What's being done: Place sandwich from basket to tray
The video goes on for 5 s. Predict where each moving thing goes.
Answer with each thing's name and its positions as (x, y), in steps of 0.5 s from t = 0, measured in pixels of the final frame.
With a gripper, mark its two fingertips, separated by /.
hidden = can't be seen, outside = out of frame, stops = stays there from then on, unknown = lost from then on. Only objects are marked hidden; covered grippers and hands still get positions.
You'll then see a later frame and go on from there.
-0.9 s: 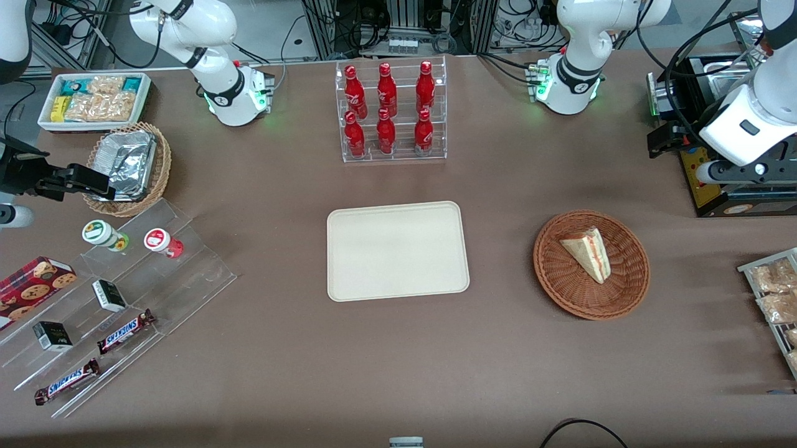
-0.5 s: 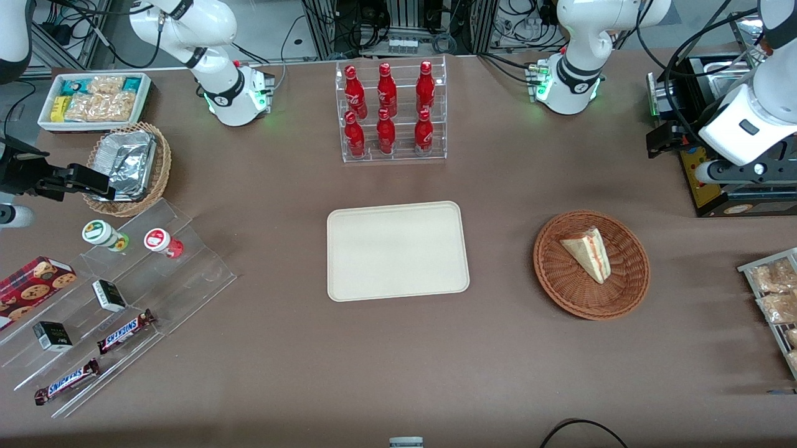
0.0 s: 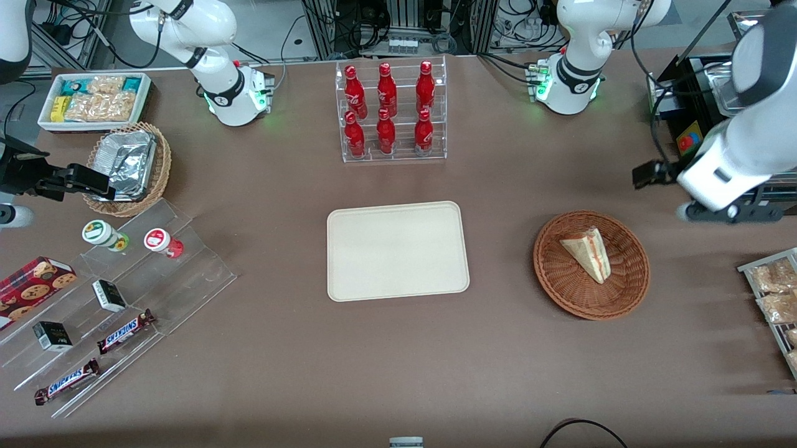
triangular sandwich: (588, 253) (588, 253) (588, 253) (588, 253) (588, 253) (588, 253) (588, 253) (588, 253) (588, 254) (550, 255) (481, 256)
gripper: (638, 185)/(687, 185) (610, 237)/(654, 239) (596, 251)/(636, 250) (590, 259)/(626, 247) (582, 253)/(612, 237) (580, 251)/(608, 234) (580, 253)/(606, 236) (585, 249)/(594, 243) (588, 248)/(593, 244) (554, 247)/(560, 245) (485, 246)/(491, 246)

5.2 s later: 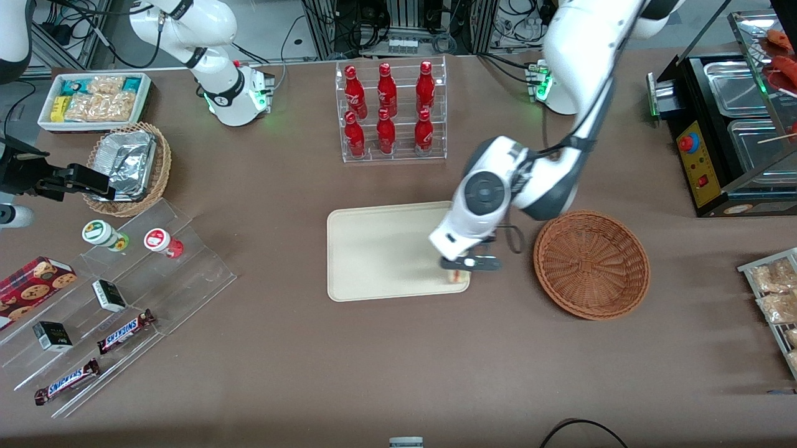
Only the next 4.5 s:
triangular sandwich: (455, 256) (404, 251) stops
gripper: (458, 243)/(464, 243) (406, 236)/(411, 237) (401, 240)/(406, 241) (401, 242)/(406, 242) (397, 243)/(410, 243) (385, 244)/(418, 243) (383, 241)/(419, 240) (427, 252)/(465, 255) (489, 263)/(529, 264) (558, 240)/(601, 245)

